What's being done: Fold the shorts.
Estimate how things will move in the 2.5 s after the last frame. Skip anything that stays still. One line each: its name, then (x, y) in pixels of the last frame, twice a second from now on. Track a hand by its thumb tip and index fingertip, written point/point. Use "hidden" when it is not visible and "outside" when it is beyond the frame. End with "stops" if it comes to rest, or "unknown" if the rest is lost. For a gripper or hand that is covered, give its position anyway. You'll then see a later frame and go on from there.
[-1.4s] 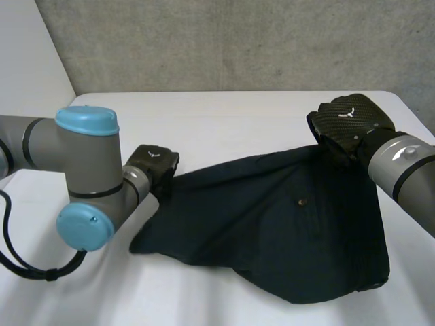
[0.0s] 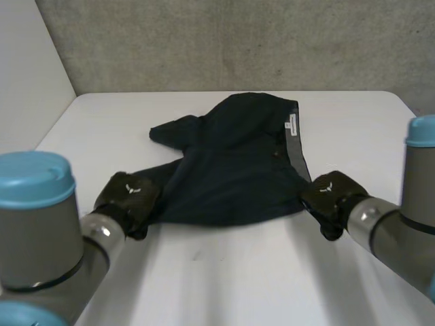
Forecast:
dark shorts: (228, 164) (235, 171) (242, 178) (253, 184) (259, 175) (225, 121)
left robot hand: (150, 214)/(150, 207) (147, 216)/(148, 208) (145, 218)/(146, 210) (153, 190)/(153, 183) (167, 128)/(167, 121) (149, 101)/(147, 93)
right robot hand: (308, 205)/(307, 197) (323, 190)/(319, 180) (338, 175)/(331, 164) (342, 163)/(334, 151) (325, 149)/(320, 139) (292, 113)/(288, 101)

